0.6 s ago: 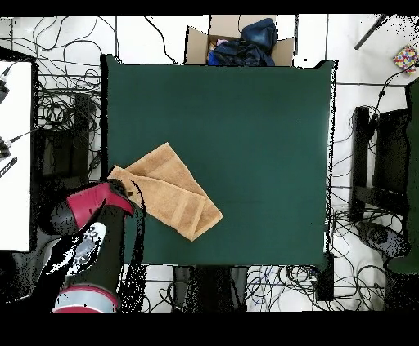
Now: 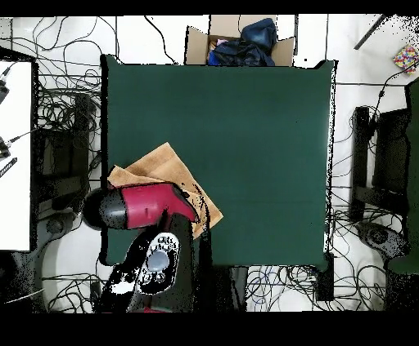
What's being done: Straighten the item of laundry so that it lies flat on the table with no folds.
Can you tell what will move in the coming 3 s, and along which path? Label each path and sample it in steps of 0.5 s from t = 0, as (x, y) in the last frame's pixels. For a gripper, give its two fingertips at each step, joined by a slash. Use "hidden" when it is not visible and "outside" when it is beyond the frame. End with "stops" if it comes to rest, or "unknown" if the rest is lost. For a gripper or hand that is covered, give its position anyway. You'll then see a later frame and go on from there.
gripper: (155, 193)/(167, 190) (190, 188)/(202, 187) (183, 180)/(195, 179) (167, 178)/(179, 175) (161, 174)/(174, 171) (185, 179)/(198, 177) (195, 185)/(208, 183)

